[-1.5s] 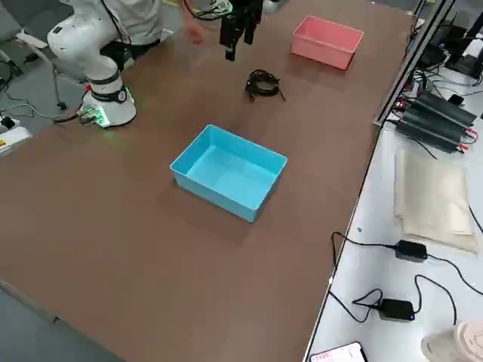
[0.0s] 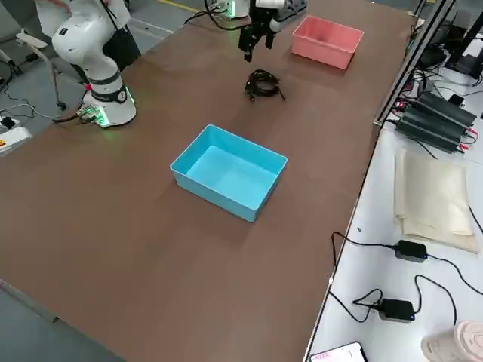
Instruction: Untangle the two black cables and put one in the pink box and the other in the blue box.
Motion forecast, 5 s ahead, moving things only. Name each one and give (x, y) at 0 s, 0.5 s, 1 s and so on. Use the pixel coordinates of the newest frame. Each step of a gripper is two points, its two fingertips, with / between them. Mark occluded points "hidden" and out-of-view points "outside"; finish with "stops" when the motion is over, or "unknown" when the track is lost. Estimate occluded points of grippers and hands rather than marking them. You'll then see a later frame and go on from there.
short black cable: (259, 84) (259, 84) (259, 84) (259, 85) (260, 85) (261, 85) (263, 74) (265, 61) (266, 55) (266, 53) (267, 49)
coiled black cable: (265, 84) (265, 84) (265, 84) (265, 84) (266, 84) (267, 84) (269, 72) (271, 57) (272, 52) (272, 50) (274, 45)
robot's left gripper: outside (317, 35)/(300, 27) (299, 63)/(281, 59) (291, 74)/(275, 71) (285, 84)/(269, 81) (286, 87)/(273, 85) (280, 88)/(277, 87) (285, 77)/(282, 76) (287, 56)/(284, 56) (287, 55)/(283, 55) (287, 47)/(284, 46)
robot's right gripper: (248, 60)/(267, 49) (246, 65)/(265, 56) (244, 71)/(263, 63) (244, 72)/(262, 63) (244, 72)/(263, 63) (244, 72)/(263, 63) (244, 72)/(263, 63) (247, 67)/(267, 60) (249, 61)/(269, 56) stops

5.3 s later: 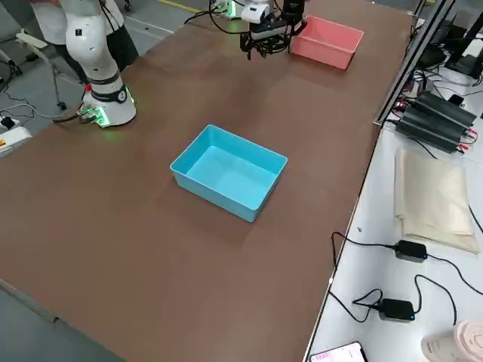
short black cable: (267, 47) (268, 46) (268, 45) (269, 44) (270, 44) (249, 78) (233, 112) (237, 141) (236, 163) (235, 180) (235, 180)
coiled black cable: (275, 42) (276, 41) (279, 40) (285, 40) (291, 39) (312, 23) (328, 13) (322, 27) (324, 36) (327, 42) (327, 42)
robot's left gripper: (289, 44)/(285, 44) (291, 43)/(287, 43) (291, 43)/(287, 43) (290, 43)/(286, 42) (305, 41)/(301, 41) (330, 31)/(327, 30) (342, 16)/(339, 15) (334, 34)/(331, 33) (344, 30)/(332, 26) outside outside
robot's right gripper: (250, 60)/(269, 55) (250, 58)/(262, 55) (253, 58)/(255, 57) (255, 51)/(258, 51) (252, 57)/(255, 56) (232, 92)/(235, 90) (235, 128)/(238, 126) (243, 158)/(245, 156) (248, 165)/(249, 163) (246, 170)/(255, 157) (247, 156)/(260, 139)

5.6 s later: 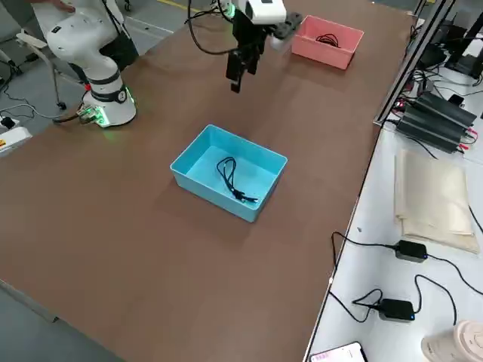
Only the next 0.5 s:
robot's right gripper: (236, 89)/(251, 73) (229, 69)/(244, 53)

